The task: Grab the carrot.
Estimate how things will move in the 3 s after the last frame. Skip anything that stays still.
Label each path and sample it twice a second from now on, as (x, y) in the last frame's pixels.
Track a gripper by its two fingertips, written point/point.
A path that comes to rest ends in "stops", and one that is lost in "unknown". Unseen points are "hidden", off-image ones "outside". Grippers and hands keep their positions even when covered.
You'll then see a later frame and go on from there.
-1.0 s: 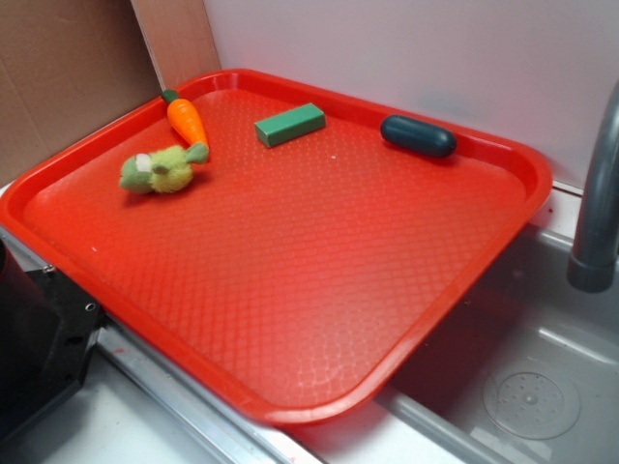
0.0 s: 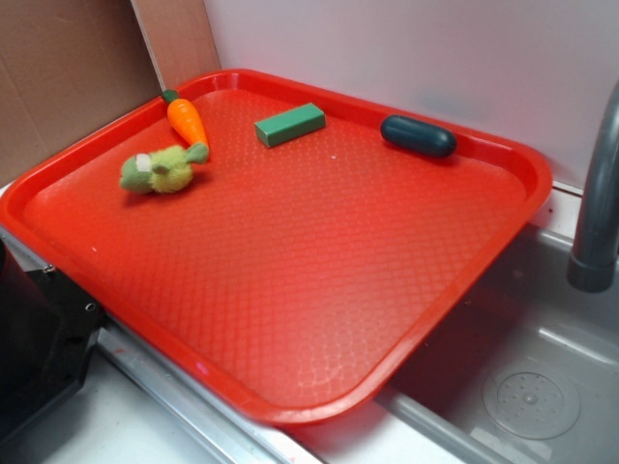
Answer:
orange toy carrot: (186, 121) (186, 121) (186, 121) (186, 121) (181, 108) (168, 77) (157, 22)
robot's right gripper: outside (63, 43)/(141, 28) (109, 94)/(177, 78) (155, 127)/(212, 115) (167, 127)/(208, 120) (163, 84)/(205, 88) (162, 26)/(203, 33)

